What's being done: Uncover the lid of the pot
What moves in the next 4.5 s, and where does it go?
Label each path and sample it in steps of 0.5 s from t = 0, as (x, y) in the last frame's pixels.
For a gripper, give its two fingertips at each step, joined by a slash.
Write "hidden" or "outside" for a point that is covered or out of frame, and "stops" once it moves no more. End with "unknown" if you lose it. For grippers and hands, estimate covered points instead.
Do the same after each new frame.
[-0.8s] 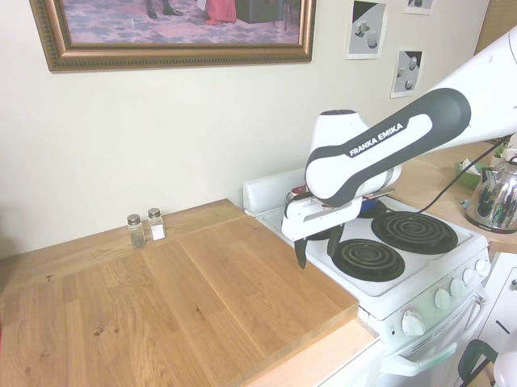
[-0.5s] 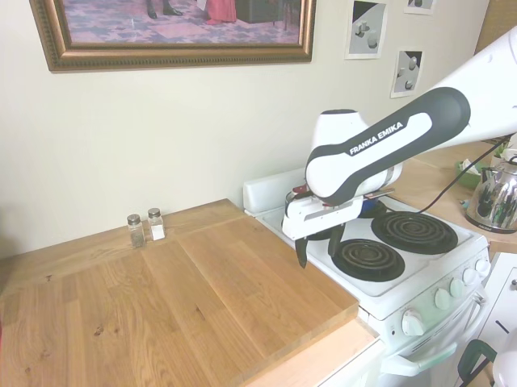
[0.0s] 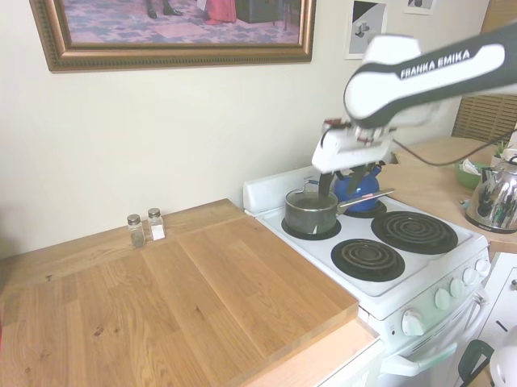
glass pot lid: (311, 198) (311, 198) (311, 198) (311, 198) (311, 198) (313, 193) (297, 200) (259, 236) (244, 257) (241, 259)
robot gripper: (322, 202)/(349, 194) (322, 179)/(341, 175) (307, 184)/(324, 181) (309, 188)/(318, 185) (308, 188)/(313, 187) (309, 184)/(313, 183) (295, 189)/(299, 187) (255, 224)/(259, 222) (240, 245)/(244, 242) (236, 248)/(242, 242)

